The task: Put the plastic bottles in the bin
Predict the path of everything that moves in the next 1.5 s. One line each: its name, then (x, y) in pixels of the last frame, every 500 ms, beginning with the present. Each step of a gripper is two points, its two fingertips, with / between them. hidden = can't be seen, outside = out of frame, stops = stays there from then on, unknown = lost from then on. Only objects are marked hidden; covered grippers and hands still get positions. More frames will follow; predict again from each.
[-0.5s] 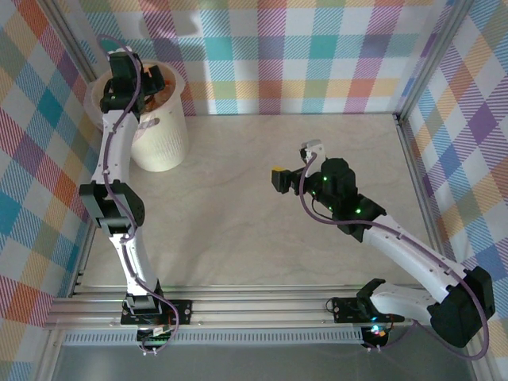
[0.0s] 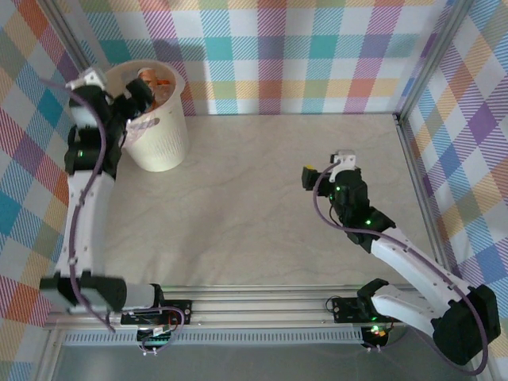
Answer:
robot's left gripper: (110, 102)/(138, 85) (122, 186)/(146, 168) (135, 213)/(160, 199) (157, 192)/(183, 187)
robot's right gripper: (310, 166)/(341, 166) (350, 183)/(380, 190) (345, 189)/(372, 192) (334, 185)/(360, 184)

